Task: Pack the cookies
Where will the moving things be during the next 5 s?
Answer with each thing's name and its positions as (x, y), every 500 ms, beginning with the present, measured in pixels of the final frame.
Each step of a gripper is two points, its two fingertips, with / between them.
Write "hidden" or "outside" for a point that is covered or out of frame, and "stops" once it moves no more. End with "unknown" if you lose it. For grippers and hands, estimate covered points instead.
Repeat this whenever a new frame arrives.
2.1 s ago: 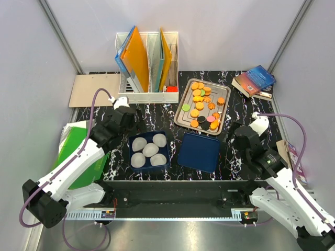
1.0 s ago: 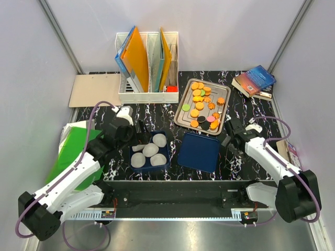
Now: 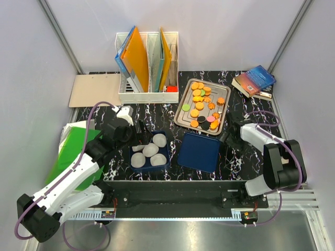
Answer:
metal tongs: (237, 137) (236, 137) (236, 136) (237, 134) (239, 131) (222, 123) (211, 121) (209, 122) (208, 124) (206, 125) (204, 126)
robot's left gripper: (136, 136)/(152, 135) (135, 136)/(152, 135) (135, 136)/(152, 135) (135, 137)/(152, 135) (136, 138)/(153, 136) (136, 138)/(153, 136) (132, 139)/(148, 137) (132, 140)/(148, 138) (131, 142)/(148, 140) stops
robot's right gripper: (227, 144)/(241, 153) (230, 145)/(238, 150) (227, 144)/(236, 149) (234, 142)/(239, 146) (237, 134)/(243, 138) (220, 122)/(226, 124) (208, 124)/(217, 125) (205, 125)/(214, 125) (204, 127)/(212, 128) (207, 128)/(211, 128) (201, 129)/(212, 129)

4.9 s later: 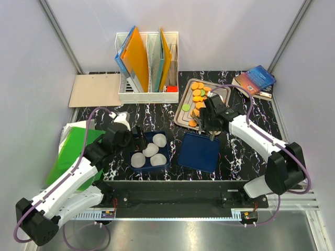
metal tongs: (204, 125) (204, 129) (202, 127) (201, 126) (186, 132) (176, 141) (172, 146) (174, 142) (180, 135) (192, 124) (196, 119)
black sandwich cookie: (198, 120) (197, 120) (196, 119) (194, 118) (177, 123) (165, 133) (161, 138) (160, 141) stops
robot's left gripper: (131, 143)/(148, 141) (131, 143)/(148, 141) (131, 143)/(148, 141) (131, 143)/(148, 141) (128, 143)/(145, 141) (122, 143)/(139, 139) (121, 144)/(139, 140) stops
robot's right gripper: (201, 128)/(213, 128) (201, 132)/(208, 132) (202, 131)/(207, 130) (201, 128)/(206, 127) (185, 131)/(191, 130) (174, 144)/(179, 142) (171, 147)/(176, 145) (169, 146)/(176, 143) (170, 143)/(179, 139) (200, 119)/(209, 118) (195, 122)/(204, 121)

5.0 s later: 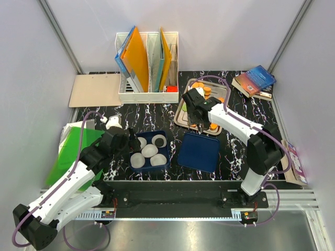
metal tongs: (196, 119) (197, 120) (199, 118) (184, 134) (168, 150) (161, 156) (160, 157) (160, 157) (182, 135) (200, 122) (206, 131)
robot's right gripper: (195, 122)/(203, 120) (196, 123)/(202, 122) (197, 121)/(202, 121) (174, 140)/(179, 138) (164, 153)/(168, 151) (159, 157)/(164, 153) (158, 159)/(164, 155) (157, 160)/(166, 154) (167, 142)/(178, 138) (197, 124)/(208, 122) (203, 133)/(213, 132)

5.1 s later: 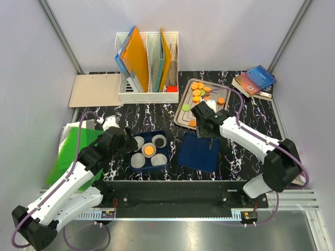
metal tongs: (207, 132) (207, 134) (207, 137) (207, 138) (196, 133) (168, 149) (157, 151) (150, 150) stops
black sandwich cookie: hidden hidden hidden hidden (188, 120) (157, 139) (144, 141) (138, 141) (137, 142) stops
robot's left gripper: (118, 147)/(136, 142) (118, 147)/(136, 142) (118, 147)/(136, 142) (118, 148)/(136, 143) (118, 148)/(136, 143) (109, 144)/(128, 138) (104, 147)/(122, 139) stops
robot's right gripper: (203, 134)/(213, 134) (202, 137)/(212, 136) (203, 140)/(211, 139) (204, 140)/(210, 140) (195, 133)/(201, 133) (167, 153)/(173, 151) (156, 152)/(161, 149) (150, 152)/(155, 149) (147, 151)/(152, 148) stops

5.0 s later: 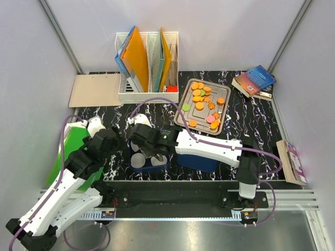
metal tongs: (148, 149) (153, 146) (202, 118) (201, 114) (201, 113) (201, 113) (200, 117) (189, 123) (174, 150) (158, 161) (149, 164)
round orange cookie: (199, 106) (199, 106) hidden hidden hidden hidden hidden (182, 112) (162, 138) (145, 150) (135, 154)
robot's right gripper: (146, 150)/(153, 146) (150, 147)/(157, 142) (200, 120)/(208, 119) (200, 121)/(208, 120) (200, 118)/(209, 118) (199, 116)/(206, 116) (201, 119)/(206, 119) (189, 125)/(195, 124) (175, 152)/(180, 150) (159, 163)/(164, 159) (150, 166)/(155, 162)

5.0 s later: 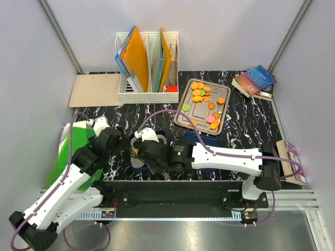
metal tongs: (149, 164) (149, 165) (150, 166) (152, 164) (169, 150) (210, 114) (211, 114) (212, 119) (215, 128) (216, 137) (216, 137)
round orange cookie: (135, 154) (136, 155) (137, 158) hidden (140, 161) stops
robot's right gripper: (150, 166)/(155, 162) (150, 167)/(155, 163) (152, 169)/(157, 165) (150, 170)/(158, 164) (168, 150)/(178, 145) (209, 118)/(218, 118) (208, 121)/(216, 120) (210, 128)/(218, 128) (212, 133)/(220, 134) (215, 140)/(223, 141) (215, 143)/(220, 143)

